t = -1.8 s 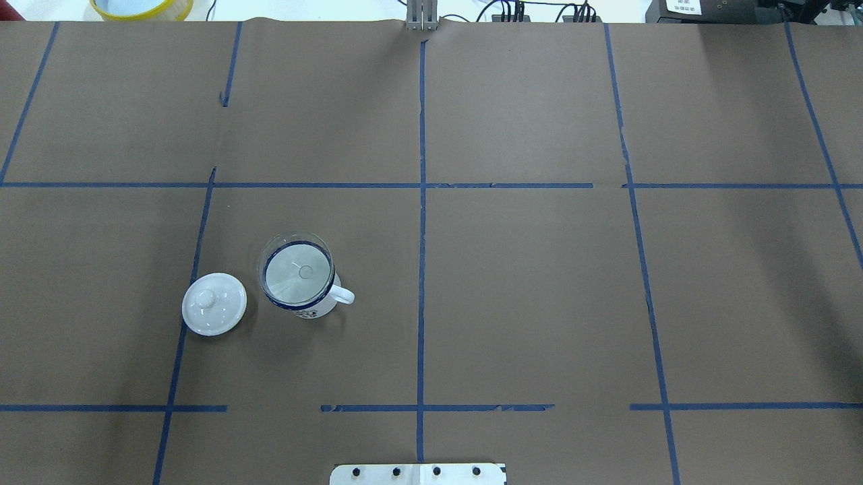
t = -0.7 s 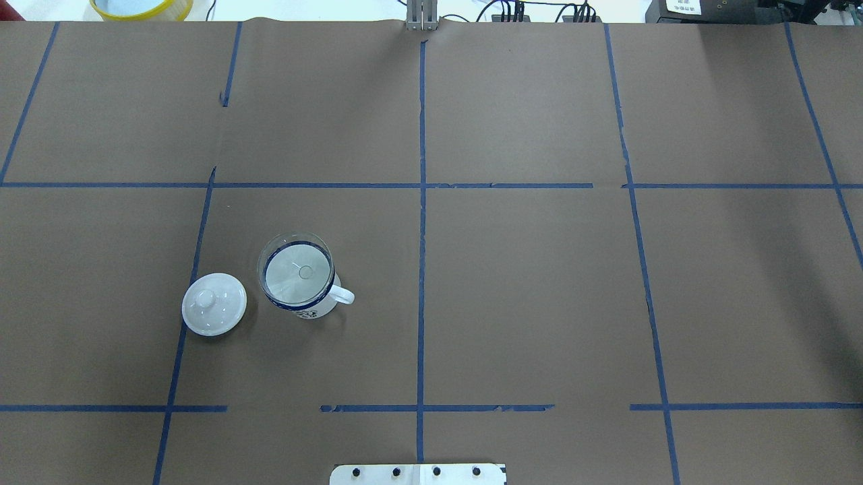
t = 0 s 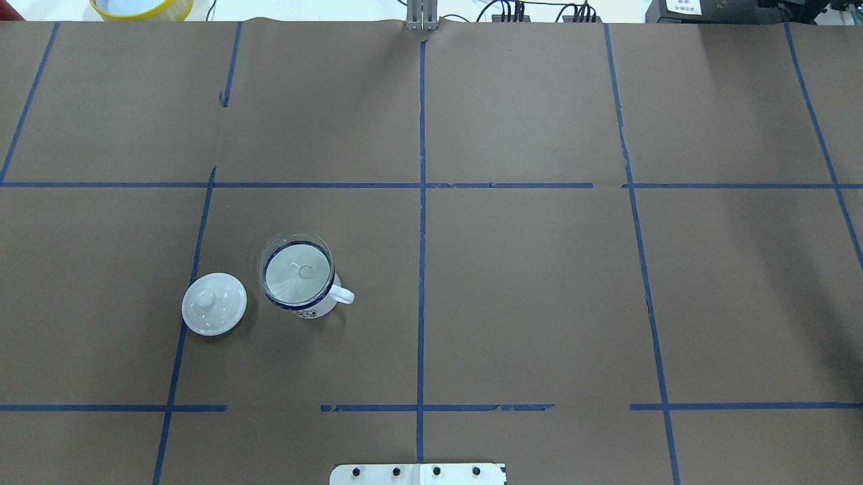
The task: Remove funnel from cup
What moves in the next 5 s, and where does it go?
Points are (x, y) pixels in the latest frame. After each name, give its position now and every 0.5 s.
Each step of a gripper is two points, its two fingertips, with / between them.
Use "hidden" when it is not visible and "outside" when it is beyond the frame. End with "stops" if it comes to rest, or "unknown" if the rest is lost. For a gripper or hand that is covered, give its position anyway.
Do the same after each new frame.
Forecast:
clear glass funnel: (297, 272) (297, 272) (297, 272) (297, 272) (297, 271) (296, 269) (284, 254) (275, 211) (300, 147) (308, 117) (313, 108)
robot's left gripper: outside outside/(30, 125) (206, 183)/(261, 177) (296, 251)/(350, 242) (313, 258)/(350, 252) (331, 256)/(334, 255) (319, 248)/(321, 247) (311, 180)/(314, 179) (317, 113)/(318, 111) (318, 82)/(319, 80) (320, 83)/(322, 78)

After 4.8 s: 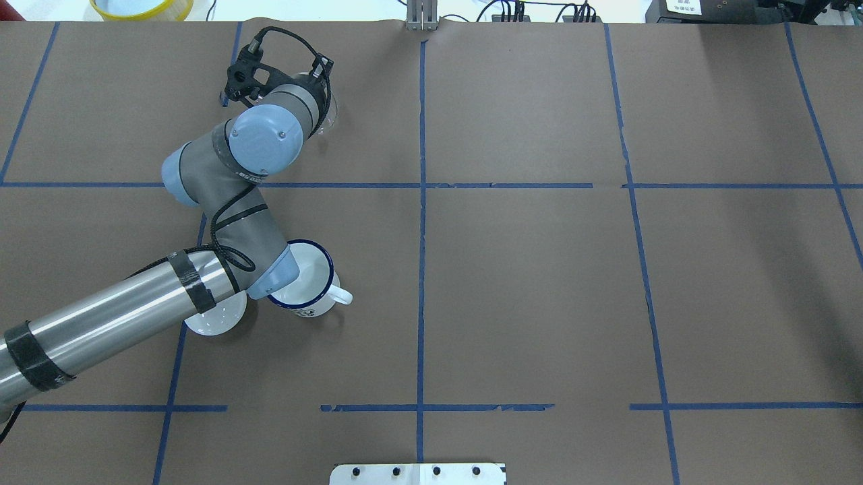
white lid with knob: (214, 304) (214, 304) (214, 304) (214, 304) (214, 304) (214, 304) (214, 304) (214, 304) (209, 302) (200, 298) (198, 286)
robot's left gripper: (321, 80)/(322, 78) (317, 87)/(324, 74) (302, 97)/(330, 62) (250, 130)/(296, 111) (150, 194)/(203, 195) (148, 264)/(202, 271) (175, 274)/(227, 280) (187, 284)/(230, 289) (194, 295)/(229, 300) (201, 295)/(221, 297) (170, 282)/(192, 284)

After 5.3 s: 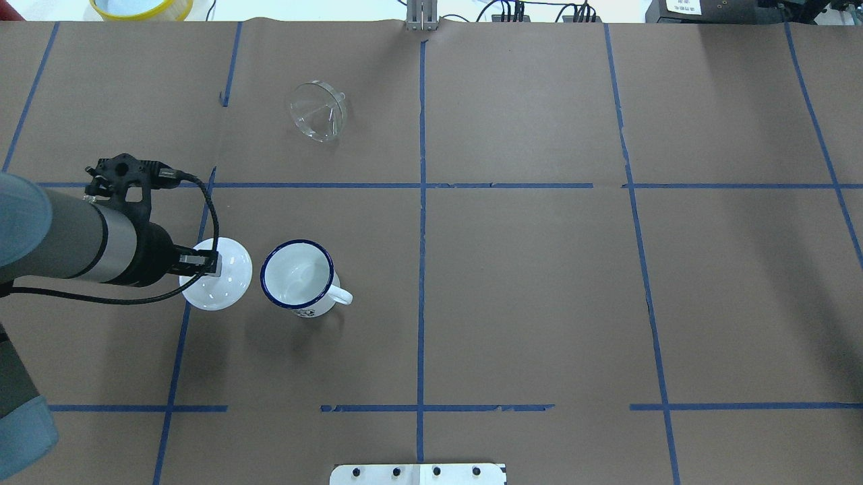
white lid with knob: (216, 273) (274, 260) (290, 258) (293, 265) (296, 273) stops
robot's left gripper: (196, 268)/(218, 269) (262, 250)/(284, 250) (275, 249)/(297, 248) (277, 258)/(300, 257) (281, 267)/(303, 267) (280, 268)/(302, 267) (279, 267)/(302, 267) (263, 266)/(314, 264) (216, 230)/(274, 240) (30, 154)/(86, 178) outside

